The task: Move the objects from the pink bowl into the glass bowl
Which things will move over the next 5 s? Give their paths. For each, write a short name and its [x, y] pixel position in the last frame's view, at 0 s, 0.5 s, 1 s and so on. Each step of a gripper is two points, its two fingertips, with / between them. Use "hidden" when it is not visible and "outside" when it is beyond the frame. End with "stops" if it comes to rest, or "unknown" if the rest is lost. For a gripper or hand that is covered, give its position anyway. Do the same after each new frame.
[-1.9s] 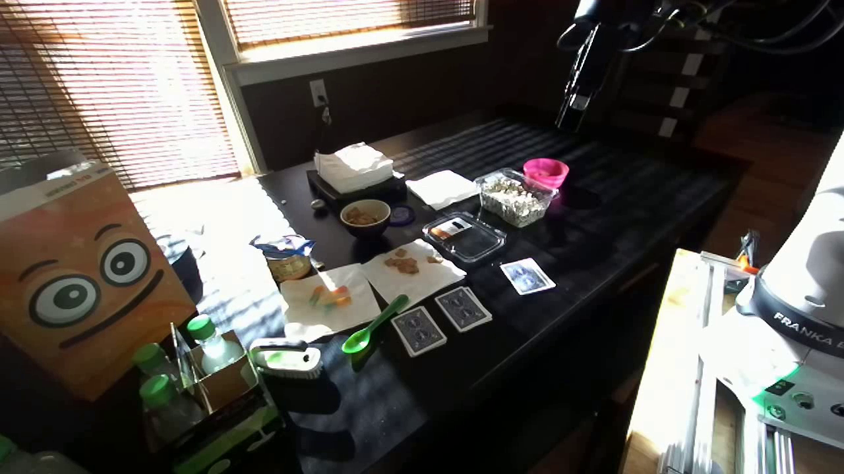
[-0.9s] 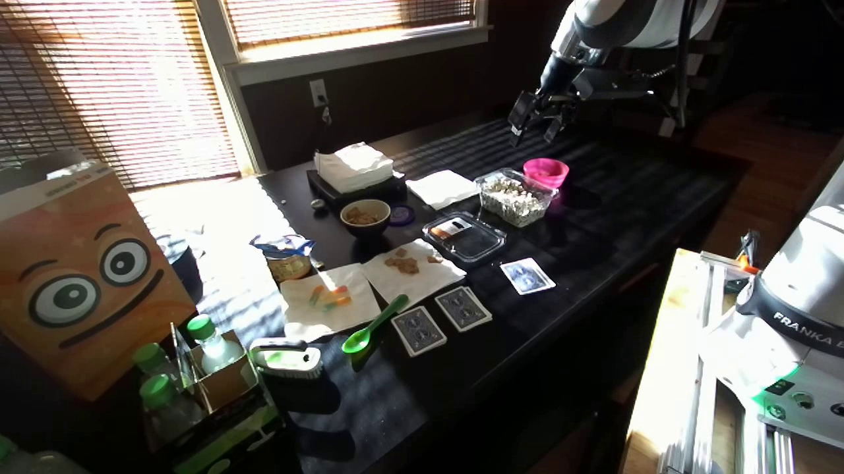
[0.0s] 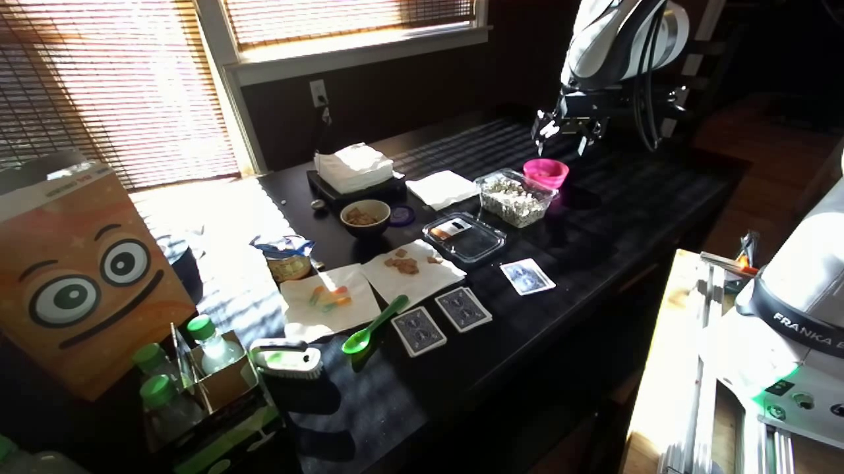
pink bowl: [546, 174] [546, 174] [546, 174] [546, 174] [544, 177] [542, 173] [537, 157] [525, 129] [516, 115] [509, 100] [507, 96]
small pale food pieces: [545, 179] [545, 179] [545, 179] [545, 179] [544, 181] [542, 178] [537, 163] [525, 136] [516, 122] [509, 108] [507, 105]
gripper: [578, 152]/[541, 154] [578, 159]/[542, 162] [580, 169]/[545, 169] [578, 181]/[552, 178] [567, 185]/[560, 184] [562, 178]/[561, 178] [556, 165]/[555, 165] [542, 139]/[542, 139] [533, 123]/[532, 123] [528, 101]/[527, 101] [529, 105]/[528, 104]

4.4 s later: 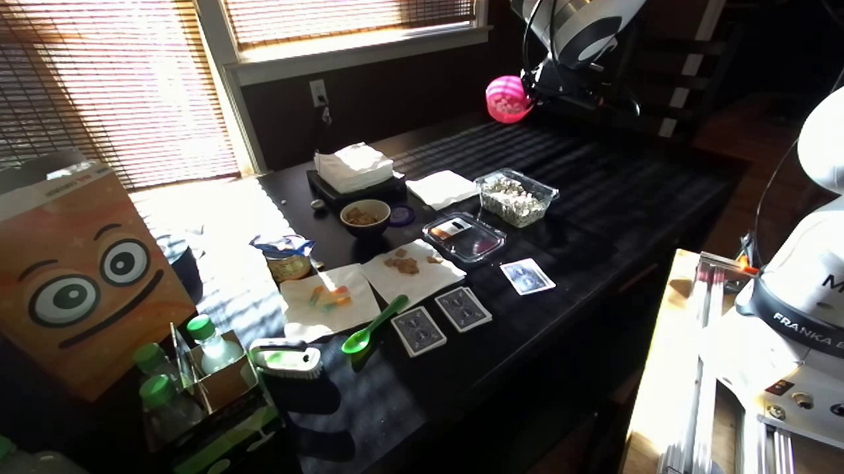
pink bowl: [509, 100] [508, 99] [504, 86] [507, 97] [510, 108] [513, 118] [514, 113] [515, 110] [515, 110] [509, 104] [508, 101]
small pale food pieces: [509, 108] [509, 107] [502, 95] [506, 107] [509, 119] [512, 130] [513, 127] [513, 125] [514, 124] [508, 119] [507, 117]
gripper: [529, 106]/[528, 106] [529, 105]/[528, 105] [524, 87]/[522, 87] [521, 99]/[520, 99] [527, 105]/[526, 106] [527, 105]/[526, 106] [529, 95]/[528, 96] [527, 94]/[526, 95] [527, 95]/[526, 96] [517, 86]/[516, 87] [517, 80]/[516, 81]

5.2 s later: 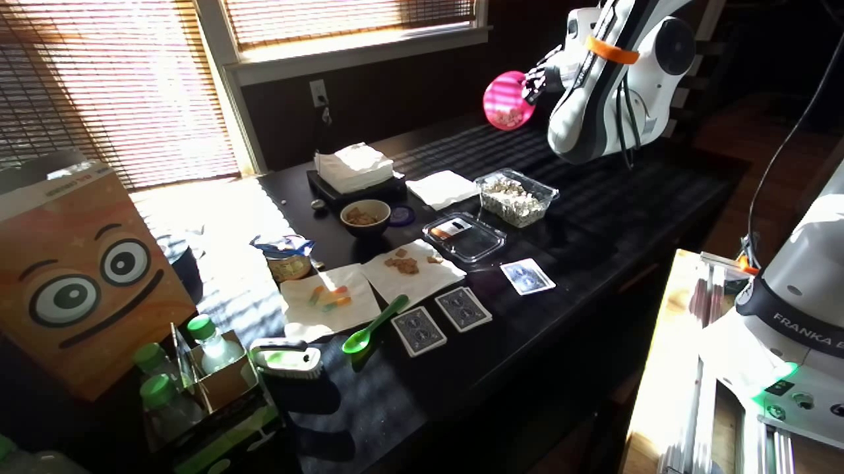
pink bowl: [509, 100] [504, 87] [497, 75] [499, 74] [502, 62] [505, 45] [508, 34] [509, 28] [511, 21] [514, 14] [517, 7]
small pale food pieces: [508, 117] [502, 104] [494, 95] [497, 93] [501, 83] [504, 68] [505, 87] [510, 172] [513, 191] stops
gripper: [519, 80]/[518, 81] [513, 64]/[513, 66] [506, 53]/[505, 54] [508, 50]/[507, 52] [512, 38]/[511, 39] [515, 18]/[514, 20] [518, 7]/[517, 9] outside/[519, 1] outside outside outside

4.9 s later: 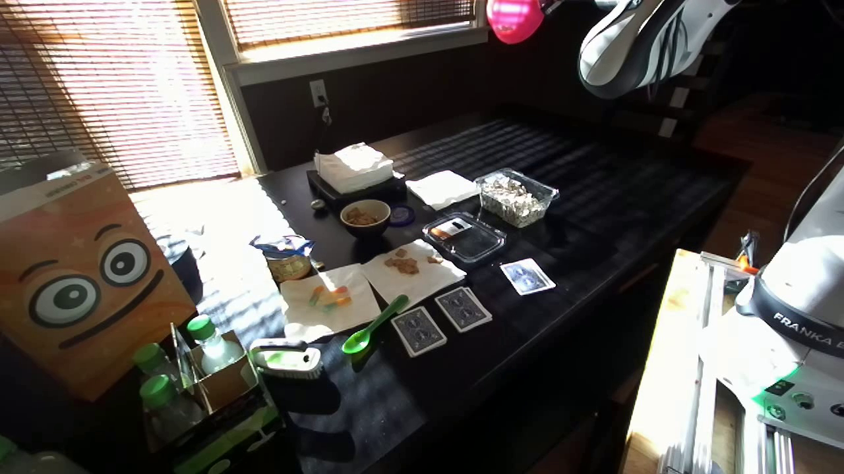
pink bowl: [516, 9] [521, 0] hidden hidden hidden hidden [514, 39] [506, 75] [498, 104] [499, 111] [506, 156]
gripper: outside outside outside outside outside outside outside [515, 56]/[515, 57] [505, 90]/[505, 91] [506, 94]/[505, 95] [508, 144]/[507, 145]

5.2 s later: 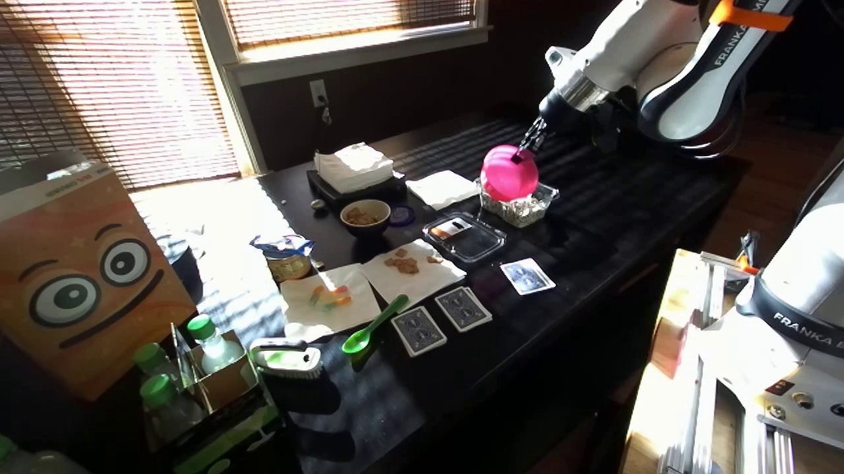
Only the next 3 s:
pink bowl: [509, 174] [523, 204] [549, 217] [558, 221] [567, 225] stops
gripper: [513, 161]/[513, 161] [527, 193]/[527, 194] [551, 204]/[550, 205] [575, 210]/[575, 212] [581, 180]/[584, 194] [569, 147]/[564, 163] [566, 145]/[549, 161]

